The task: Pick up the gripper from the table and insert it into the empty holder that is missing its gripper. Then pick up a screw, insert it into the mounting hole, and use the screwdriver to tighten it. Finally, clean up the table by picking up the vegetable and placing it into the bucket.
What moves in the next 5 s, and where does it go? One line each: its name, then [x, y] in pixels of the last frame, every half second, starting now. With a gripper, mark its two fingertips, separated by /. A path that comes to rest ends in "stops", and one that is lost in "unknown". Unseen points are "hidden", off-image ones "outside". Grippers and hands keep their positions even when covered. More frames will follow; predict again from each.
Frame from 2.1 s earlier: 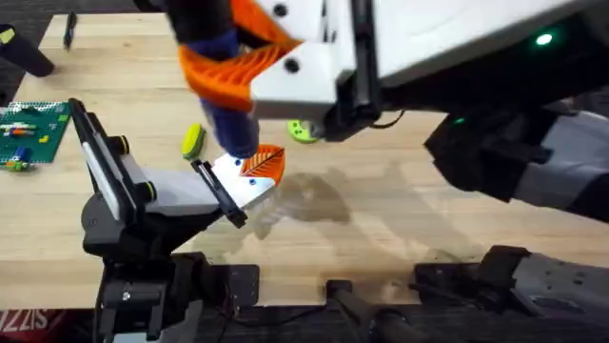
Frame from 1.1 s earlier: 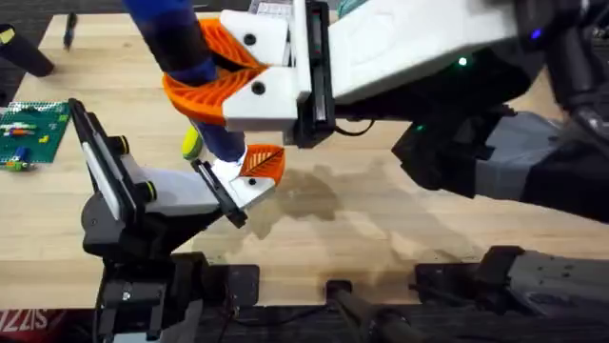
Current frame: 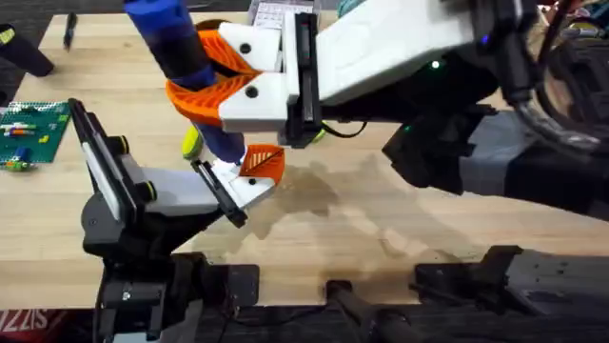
blue electric screwdriver: [193, 77] [194, 79] [212, 65] [231, 51] [318, 53] [378, 66] [389, 80] [394, 86] stops
left gripper: [283, 147]/[285, 150] [283, 147]/[285, 150] [282, 146]/[284, 149] [282, 146]/[284, 149] [282, 146]/[284, 149] [282, 146]/[284, 149] [282, 146]/[284, 149] [280, 145]/[285, 151] [277, 143]/[288, 156] [250, 136]/[274, 148] [206, 127]/[250, 131]
right gripper: [167, 84]/[194, 31] [168, 86]/[195, 34] [183, 65]/[207, 20] [197, 44]/[220, 6] [293, 56]/[307, 27] [365, 78]/[369, 55] [383, 92]/[381, 71] [389, 96]/[385, 71] [387, 93]/[383, 60] [415, 81]/[426, 51] [462, 61]/[497, 44]

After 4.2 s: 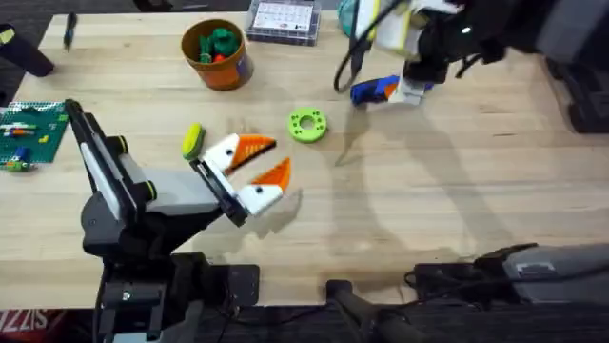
yellow and green toy corn: [194, 141] [194, 141] [194, 141] [194, 141] [194, 141] [194, 141] [194, 141] [194, 141] [186, 122] [174, 90] [176, 35]
left gripper: [276, 142]/[289, 158] [232, 133]/[265, 141] [188, 124]/[240, 124] [145, 114]/[215, 108] [152, 115]/[218, 116] [158, 126]/[210, 128] [164, 141]/[216, 141] [168, 143]/[218, 144] [165, 122]/[206, 123] [159, 87]/[187, 89] [163, 28]/[186, 30]
right gripper: [386, 92]/[383, 55] [434, 73]/[454, 48] [481, 53]/[526, 41] [528, 33]/[598, 33] [516, 57]/[585, 57] [504, 69]/[573, 69] stops

